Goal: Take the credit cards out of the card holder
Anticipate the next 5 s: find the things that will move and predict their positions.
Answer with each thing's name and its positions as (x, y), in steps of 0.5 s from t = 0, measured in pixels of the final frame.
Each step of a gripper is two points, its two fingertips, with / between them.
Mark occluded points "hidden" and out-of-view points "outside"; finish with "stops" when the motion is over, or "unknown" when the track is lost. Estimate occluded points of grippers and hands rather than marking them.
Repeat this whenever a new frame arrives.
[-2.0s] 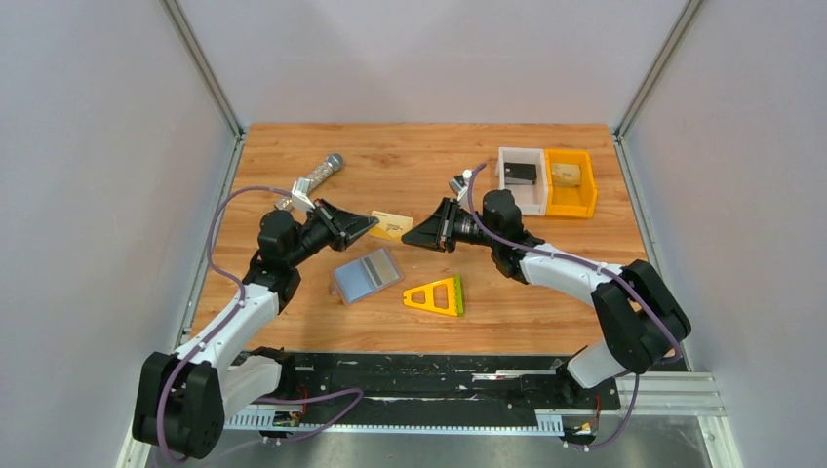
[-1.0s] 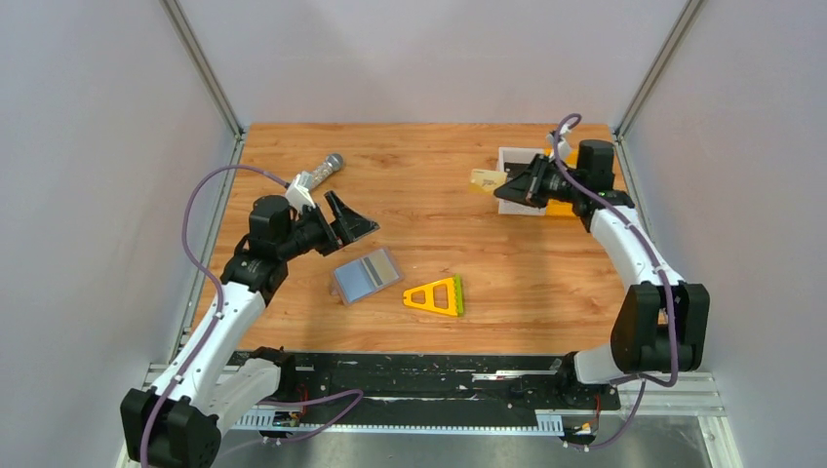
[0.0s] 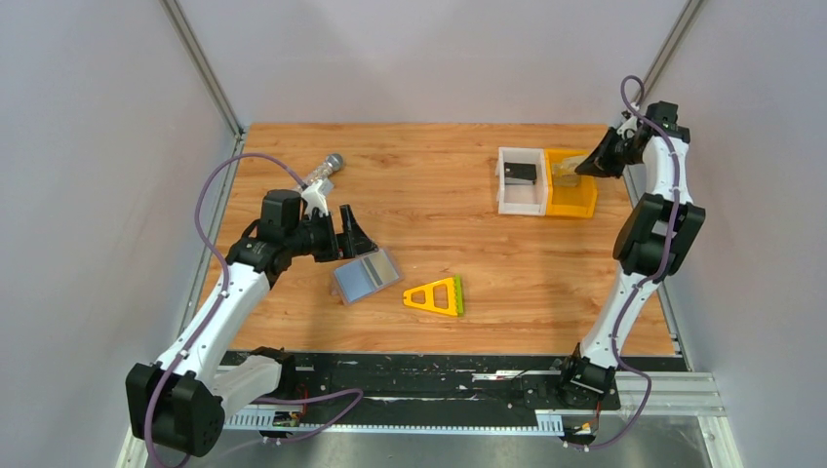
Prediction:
robot's left gripper: (351, 251)/(377, 247) (351, 252)/(378, 247) (350, 252)/(377, 247) (350, 252)/(377, 247) (344, 255)/(372, 249) (348, 264)/(374, 256) (355, 270)/(358, 269) (354, 277)/(354, 277) stops
robot's right gripper: (577, 170)/(577, 170) (570, 174)/(570, 174) (571, 170)/(572, 171) (577, 162)/(581, 165) (589, 142)/(596, 148) (528, 162)/(536, 167) (438, 228)/(447, 230) (394, 263)/(404, 263) (386, 262)/(396, 263) (383, 269)/(392, 269) (380, 269)/(389, 270)

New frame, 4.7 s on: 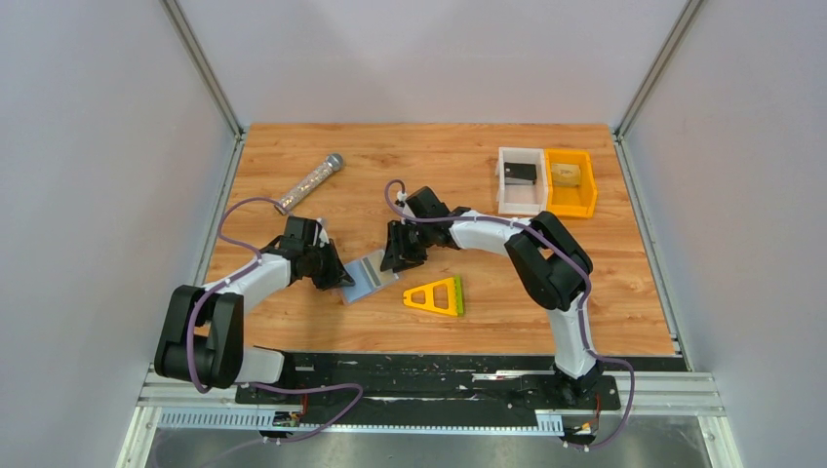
robot's left gripper: (353, 282)/(353, 282) (354, 283)/(354, 283) (354, 283)/(354, 283) (355, 282)/(355, 282) (355, 282)/(355, 282) (350, 283)/(350, 283) (328, 268)/(331, 266) (323, 278)/(333, 271) (332, 283)/(338, 279) (339, 281)/(345, 276) (338, 280)/(345, 274)
robot's right gripper: (382, 269)/(391, 270) (380, 270)/(389, 271) (373, 269)/(381, 271) (368, 270)/(376, 272) (364, 269)/(371, 271) (358, 267)/(366, 269) (348, 266)/(355, 268) (357, 266)/(365, 267) (367, 264)/(376, 265) (373, 263)/(382, 263) (378, 257)/(387, 257)

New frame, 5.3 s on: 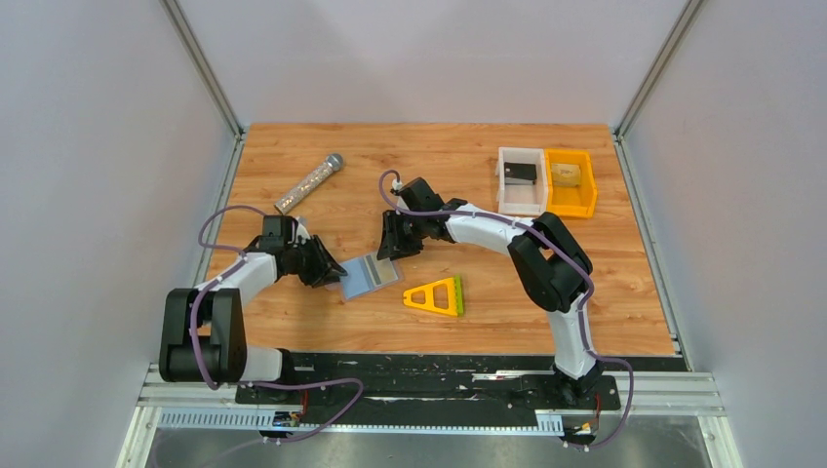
gold credit card 2: (382, 270) (382, 269) (382, 269) (381, 269) (379, 269) (377, 270) (366, 274) stops
robot's right gripper: (379, 258)/(388, 258) (381, 263)/(390, 263) (380, 264)/(389, 264) (377, 264)/(386, 265) (375, 263)/(384, 264) (367, 261)/(375, 262) (352, 265)/(360, 267) (356, 262)/(363, 263) (368, 262)/(374, 263) (369, 269)/(374, 270) (369, 272)/(371, 272)

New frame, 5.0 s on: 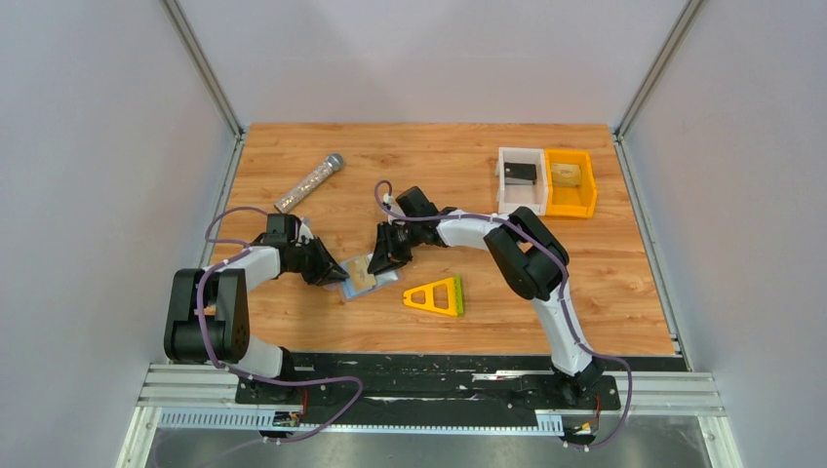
gold credit card 2: (360, 274) (363, 273) (379, 264) (391, 261) (389, 272) (391, 277) (397, 279) (402, 259) (403, 233) (424, 210) (460, 184)
robot's left gripper: (345, 278)/(348, 275) (344, 279)/(348, 275) (340, 280)/(348, 274) (345, 263)/(359, 251) (370, 259)/(380, 252) (383, 259)/(386, 258) (391, 261)/(391, 261) (391, 234)/(391, 234) (387, 217)/(387, 217) (383, 224)/(386, 216) (370, 228)/(386, 216)
robot's right gripper: (369, 271)/(372, 272) (373, 272)/(373, 272) (388, 260)/(388, 260) (399, 259)/(399, 259) (397, 271)/(397, 271) (398, 274)/(398, 274) (403, 266)/(407, 265) (418, 252)/(426, 255) (414, 240)/(419, 243) (418, 241)/(418, 241) (472, 189)/(472, 189)

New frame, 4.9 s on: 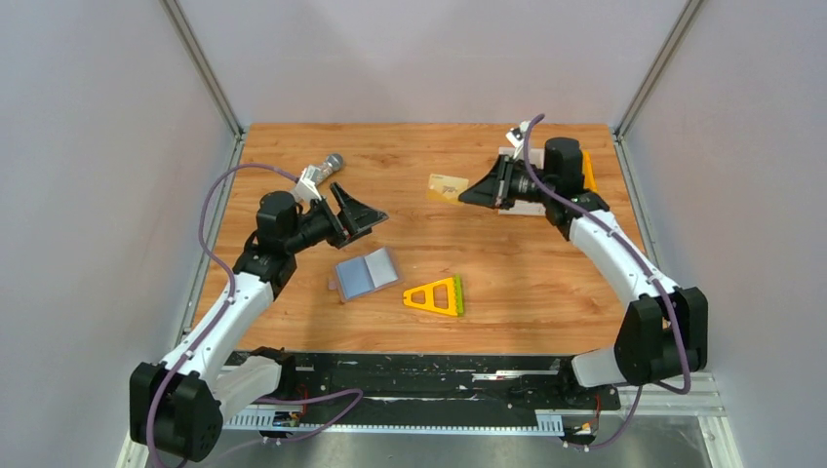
gold credit card 2: (448, 189) (521, 162) (562, 160) (576, 160) (571, 164) (568, 164) (566, 164) (566, 171) (566, 172) hidden (566, 172)
robot's left gripper: (371, 228)/(386, 215) (364, 240)/(386, 234) (357, 248)/(382, 244) (354, 244)/(380, 240) (355, 244)/(382, 239) (358, 242)/(384, 235) (358, 242)/(384, 235) (359, 241)/(384, 235) (355, 240)/(381, 234) (345, 222)/(374, 219) (344, 225)/(372, 224)
robot's right gripper: (460, 197)/(460, 197) (539, 163)/(539, 163) (580, 163)/(580, 163) (585, 163)/(585, 163) (578, 169)/(578, 169) (576, 169)/(576, 169) (578, 164)/(579, 164) (580, 158)/(582, 160) (568, 142)/(578, 149) (508, 177)/(537, 187) (499, 226)/(528, 234)

